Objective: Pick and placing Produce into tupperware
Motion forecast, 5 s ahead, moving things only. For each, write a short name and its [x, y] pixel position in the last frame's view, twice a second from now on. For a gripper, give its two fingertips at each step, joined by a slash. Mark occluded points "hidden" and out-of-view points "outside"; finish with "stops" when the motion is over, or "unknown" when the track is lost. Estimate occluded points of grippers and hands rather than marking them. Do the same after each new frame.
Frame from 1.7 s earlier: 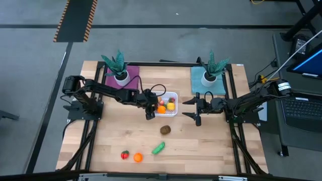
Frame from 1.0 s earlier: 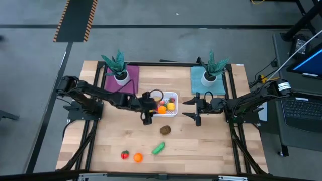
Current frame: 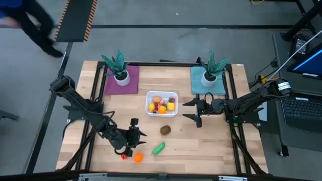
robot's left gripper: [147, 136]/[146, 142] [144, 141]/[143, 147] [145, 140]/[143, 148] [145, 137]/[142, 150] [138, 138]/[136, 152] [136, 145]/[134, 158] [142, 148]/[141, 161] [142, 147]/[142, 160] [142, 148]/[143, 161] [142, 150]/[143, 163] [140, 150]/[141, 163]

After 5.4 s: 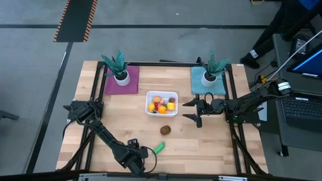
orange toy fruit: hidden hidden hidden hidden hidden [156, 139] [156, 135] [148, 127] [145, 118] [144, 110] [149, 107]
robot's left gripper: [139, 150]/[141, 162] [138, 150]/[140, 160] [138, 151]/[139, 159] [136, 150]/[137, 159] [140, 140]/[141, 149] [155, 136]/[155, 144] [162, 132]/[160, 140] [153, 124]/[151, 132] [147, 115]/[147, 123] [147, 106]/[148, 114] [152, 103]/[153, 111]

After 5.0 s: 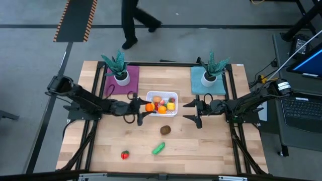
orange toy fruit: [149, 107] [150, 104] [151, 100] [152, 101] [154, 103] [155, 105] [157, 107] [157, 108] [156, 112] stops
robot's left gripper: [152, 103]/[153, 111] [155, 99]/[156, 106] [154, 97]/[155, 104] [153, 97]/[155, 104] [156, 101]/[157, 108] [156, 104]/[157, 110] [156, 103]/[157, 112] [156, 104]/[157, 113] [159, 101]/[159, 111] [151, 105]/[152, 116] [144, 118]/[143, 129]

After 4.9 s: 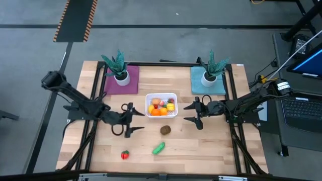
robot's left gripper: [145, 116]/[144, 127] [140, 117]/[140, 128] [140, 119]/[139, 130] stops
robot's right gripper: [184, 119]/[184, 110] [185, 126]/[183, 116] [174, 132]/[173, 122] [169, 135]/[167, 124] [171, 137]/[168, 127] [168, 137]/[165, 127] [166, 136]/[164, 127] [167, 136]/[164, 127] [168, 135]/[166, 126] [168, 135]/[166, 127] [165, 135]/[163, 127]

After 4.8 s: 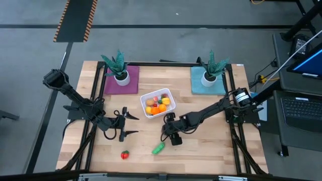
brown kiwi: [167, 129] [168, 126] [172, 122] [175, 117] [176, 110] [174, 107] [167, 104] [160, 101] stops
robot's left gripper: [139, 120]/[139, 131] [139, 120]/[139, 131] [140, 120]/[139, 131] [140, 117]/[140, 128] [142, 109]/[143, 120] stops
robot's right gripper: [167, 135]/[166, 127] [168, 132]/[166, 124] [173, 127]/[172, 118] [175, 124]/[174, 115] [173, 114]/[174, 106] [173, 112]/[174, 104] [164, 106]/[166, 98] [157, 105]/[158, 97] [161, 105]/[162, 98] [161, 105]/[162, 98] [159, 107]/[160, 99]

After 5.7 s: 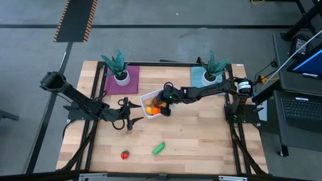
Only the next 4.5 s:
robot's left gripper: [142, 107]/[144, 117] [142, 109]/[143, 119] [138, 123]/[136, 135] [135, 134]/[131, 144] [132, 137]/[130, 148] [128, 149]/[133, 157] [119, 155]/[129, 159] [121, 155]/[131, 158] [121, 156]/[131, 159] [119, 154]/[129, 156]
robot's right gripper: [157, 107]/[159, 96] [159, 108]/[161, 96] [168, 117]/[168, 104] [170, 120]/[170, 106] [170, 120]/[170, 106] [170, 119]/[170, 106] [171, 121]/[171, 108] [172, 124]/[171, 110] stops

